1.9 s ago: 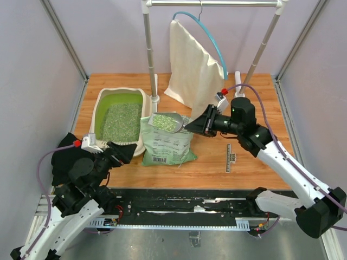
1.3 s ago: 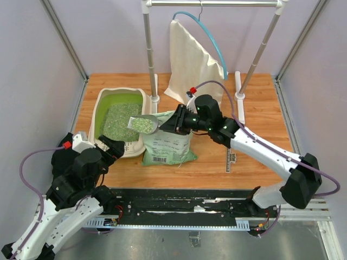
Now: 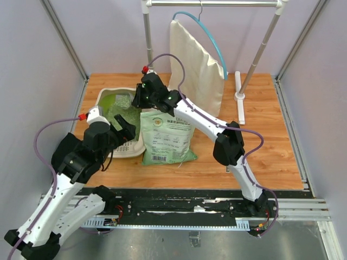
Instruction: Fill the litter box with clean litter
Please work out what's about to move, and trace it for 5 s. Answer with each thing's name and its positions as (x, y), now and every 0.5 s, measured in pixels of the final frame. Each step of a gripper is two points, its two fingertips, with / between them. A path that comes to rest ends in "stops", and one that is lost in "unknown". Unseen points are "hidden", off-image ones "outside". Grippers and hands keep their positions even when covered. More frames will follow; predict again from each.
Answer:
metal scoop: (126, 101) (122, 106) (118, 118) (125, 116) (125, 104) (122, 109) (125, 105) (140, 107) (161, 119) (159, 124) (158, 127)
robot's left gripper: (117, 134)/(134, 126) (104, 123)/(119, 113) (91, 125)/(107, 113) (90, 126)/(106, 114) (92, 127)/(108, 115) (91, 127)/(107, 115) (89, 128)/(105, 115) (105, 123)/(120, 115) (134, 124)/(141, 122) (139, 124)/(142, 124) (142, 126)/(142, 126)
robot's right gripper: (133, 104)/(136, 104) (130, 107)/(133, 107) (125, 118)/(128, 117) (132, 122)/(135, 121) (134, 105)/(137, 103) (128, 116)/(131, 113) (132, 108)/(135, 105) (161, 115)/(164, 114) (179, 123)/(181, 122) (177, 128)/(178, 127) (177, 130)/(178, 129)

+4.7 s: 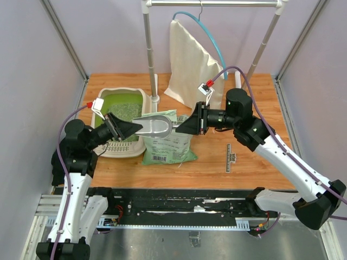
metal scoop: (158, 127) (158, 127) (159, 127) (166, 123) (207, 116) (219, 121) (222, 127) (224, 131) (222, 139) (217, 145) (218, 145)
green litter bag: (168, 139) (168, 139) (168, 139) (168, 139) (168, 139) (168, 139) (169, 140) (177, 146) (181, 149) stops
robot's left gripper: (140, 125)/(142, 125) (143, 127)/(143, 127) (143, 126)/(143, 126) (139, 126)/(144, 124) (143, 115)/(156, 117) (151, 102)/(163, 111) (161, 116)/(165, 121) (165, 127)/(165, 127) (174, 140)/(174, 140) (174, 142)/(174, 142) (173, 142)/(173, 142)
robot's right gripper: (176, 129)/(177, 128) (179, 131)/(180, 129) (178, 130)/(179, 128) (183, 127)/(186, 126) (219, 122)/(222, 121) (230, 127)/(234, 126) (232, 134)/(237, 132) (235, 137)/(239, 136) (232, 146)/(236, 144) (228, 149)/(232, 147) (232, 147)/(236, 145)

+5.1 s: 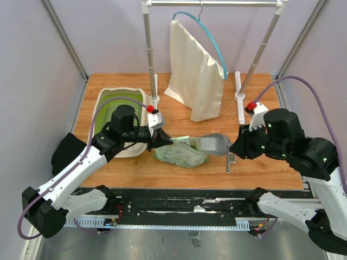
metal scoop: (219, 145) (206, 148) (197, 148) hidden hidden hidden hidden (194, 140) (201, 141) (205, 141) (204, 144)
green litter bag: (181, 151) (182, 153) (182, 153) (179, 151) (176, 150) (175, 151) (173, 150) stops
robot's left gripper: (173, 142)/(173, 142) (176, 142)/(177, 148) (163, 133)/(171, 145) (166, 138)/(169, 141) (169, 137)/(169, 137) (169, 139)/(169, 139) (166, 136)/(166, 136) (163, 139)/(163, 139) stops
robot's right gripper: (230, 148)/(234, 146) (218, 149)/(222, 147) (205, 151)/(209, 150) (196, 152)/(199, 151) (188, 152)/(191, 151) (184, 150)/(186, 151) (188, 144)/(190, 145) (206, 144)/(208, 145) (216, 142)/(217, 144) (220, 143)/(221, 144) (219, 145)/(220, 147)

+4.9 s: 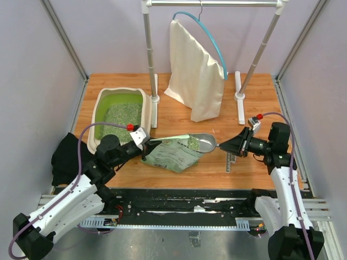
metal scoop: (204, 144) (203, 144) (202, 144) (205, 142) (208, 138) (211, 132) (212, 129) (209, 128) (196, 129) (178, 127) (160, 121)
green litter bag: (172, 153) (172, 153) (171, 153) (171, 152) (170, 151) (170, 146) (171, 144) stops
robot's left gripper: (162, 141)/(162, 141) (162, 140)/(162, 140) (162, 139)/(162, 139) (161, 139)/(161, 139) (158, 137)/(158, 137) (162, 131)/(162, 131) (150, 119)/(163, 124) (135, 128)/(151, 129) (132, 143)/(147, 140) (132, 146)/(148, 141) (119, 143)/(133, 133)
robot's right gripper: (219, 145)/(220, 147) (218, 147)/(218, 148) (221, 145)/(221, 147) (221, 146)/(221, 147) (225, 142)/(226, 143) (228, 136)/(229, 137) (229, 134)/(230, 135) (228, 132)/(228, 133) (214, 132)/(215, 133) (192, 129)/(194, 130) (175, 120)/(176, 122)

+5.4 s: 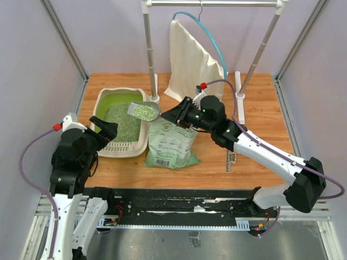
metal scoop: (148, 112) (133, 107) (122, 102) (121, 99) (123, 99) (117, 104) (112, 117) (124, 120) (124, 116) (133, 108) (162, 105)
robot's left gripper: (102, 135)/(116, 123) (93, 139)/(108, 126) (84, 138)/(102, 125) (85, 137)/(103, 125) (87, 136)/(104, 125) (87, 136)/(105, 125) (87, 136)/(104, 125) (87, 135)/(104, 124) (90, 134)/(107, 124) (91, 133)/(107, 124) (105, 128)/(120, 122)
robot's right gripper: (162, 115)/(164, 116) (140, 110)/(143, 111) (130, 103)/(133, 104) (127, 100)/(130, 99) (128, 100)/(131, 99) (122, 106)/(126, 105) (117, 121)/(120, 120) (130, 122)/(133, 120) (129, 112)/(132, 110) (133, 114)/(136, 112) (177, 109)/(180, 108)

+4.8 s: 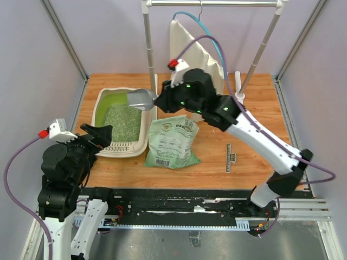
metal scoop: (146, 100) (186, 113) (221, 121) (230, 129) (230, 132) (227, 133) (224, 133) (218, 134) (210, 142) (205, 146) hidden
green litter bag: (171, 144) (171, 144) (171, 144) (171, 144) (171, 144) (171, 144) (174, 145) (177, 149) (178, 153) (179, 155) (181, 157)
robot's left gripper: (95, 133)/(111, 124) (121, 126)/(135, 121) (140, 114)/(156, 113) (159, 111)/(174, 118) (166, 119)/(173, 123) (168, 124)/(172, 127) (170, 127)/(170, 127) (169, 139)/(169, 139) (170, 140)/(170, 140) (175, 144)/(175, 144) (176, 143)/(176, 143)
robot's right gripper: (155, 102)/(158, 101) (198, 117)/(201, 116) (232, 129)/(236, 129) (241, 137)/(245, 137) (239, 138)/(243, 138) (236, 139)/(240, 138) (232, 140)/(236, 139) (231, 137)/(235, 136) (224, 143)/(228, 141) (214, 148)/(218, 147) (203, 153)/(206, 153)

